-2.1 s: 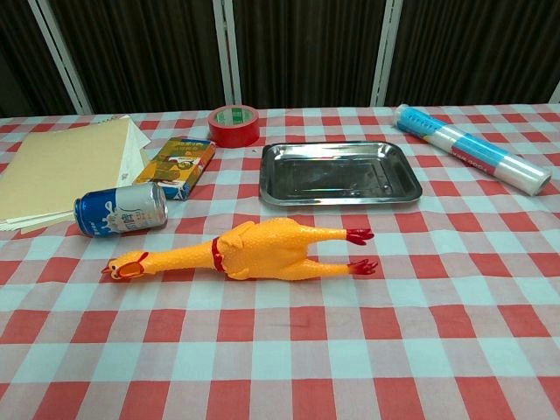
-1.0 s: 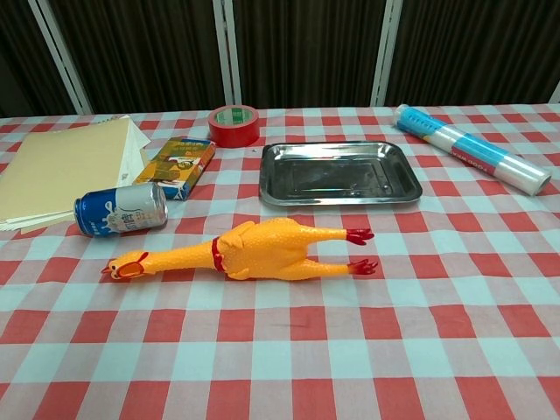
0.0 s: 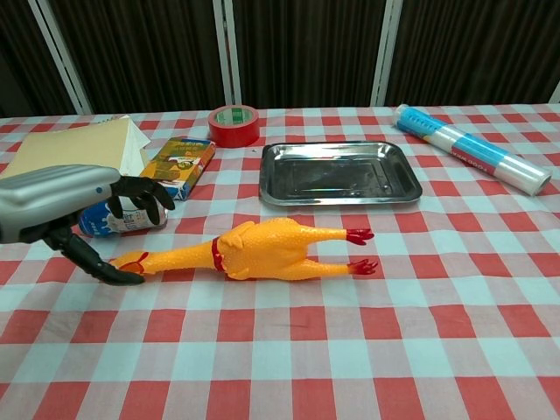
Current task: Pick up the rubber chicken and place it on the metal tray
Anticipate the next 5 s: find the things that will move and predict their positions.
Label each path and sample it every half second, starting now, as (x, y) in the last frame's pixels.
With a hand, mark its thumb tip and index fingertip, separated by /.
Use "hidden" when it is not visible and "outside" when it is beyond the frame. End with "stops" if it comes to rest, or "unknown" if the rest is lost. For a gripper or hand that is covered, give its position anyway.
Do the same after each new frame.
yellow rubber chicken: (245, 251) (245, 251) (245, 251) (245, 251) (249, 229) (276, 186) (317, 143) (357, 154) (393, 164) (425, 169) (438, 170)
left robot hand: (143, 280)/(172, 207) (179, 294)/(199, 225) (201, 285)/(214, 225) (218, 277)/(221, 237) (218, 246)/(215, 217) (238, 193)/(241, 160) (272, 140)/(283, 100) (316, 148)/(325, 109) (352, 161)/(357, 122) (385, 166)/(386, 128) (401, 172)/(400, 133)
right robot hand: outside outside outside outside outside outside (556, 157)/(524, 78) (525, 182)/(465, 104) (503, 189)/(447, 108) (482, 194)/(432, 114) (475, 195)/(449, 133)

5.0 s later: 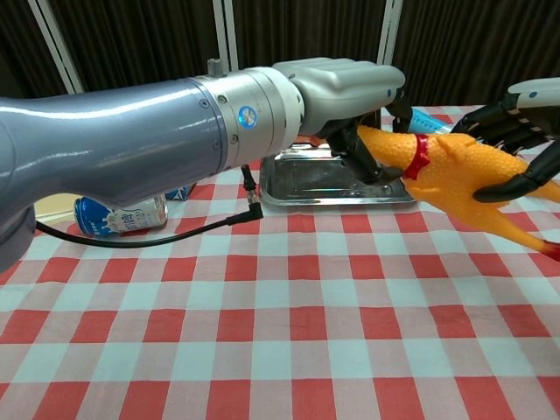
yellow rubber chicken: (439, 171) (439, 168) (436, 171) (435, 172) (438, 177) (442, 177) (440, 175) (443, 172) (453, 172) (459, 172) (466, 168)
left robot hand: (402, 172)/(401, 133) (403, 171)/(402, 132) (398, 169)/(397, 132) (393, 166)/(391, 132) (396, 173)/(394, 138) (399, 177)/(397, 142) (395, 171)/(391, 138) (395, 163)/(390, 132) (404, 165)/(399, 132) stops
right robot hand: (474, 195)/(451, 134) (469, 188)/(450, 130) (474, 197)/(450, 133) (487, 212)/(440, 134) (480, 212)/(446, 140) (475, 204)/(454, 141) (485, 204)/(448, 138) (495, 207)/(444, 135) (490, 205)/(452, 136) (487, 199)/(464, 138) (495, 192)/(472, 132)

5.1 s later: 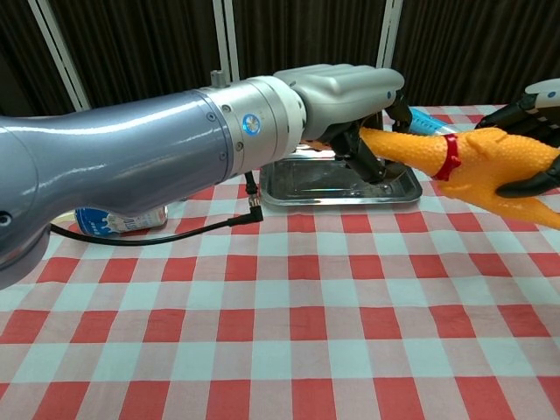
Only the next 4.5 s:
yellow rubber chicken: (467, 167) (458, 162) (403, 183) (342, 157) (351, 129) (355, 147) (352, 162) stops
left robot hand: (404, 167)/(400, 134) (396, 162)/(389, 130) (344, 186)/(338, 156) (297, 167)/(288, 142) (317, 137)/(305, 115) (327, 155)/(315, 134) (337, 169)/(320, 116) (313, 143)/(297, 72) (136, 144)/(138, 64) outside
right robot hand: (496, 191)/(473, 131) (508, 211)/(452, 127) (558, 153)/(524, 90) outside outside outside outside outside outside outside

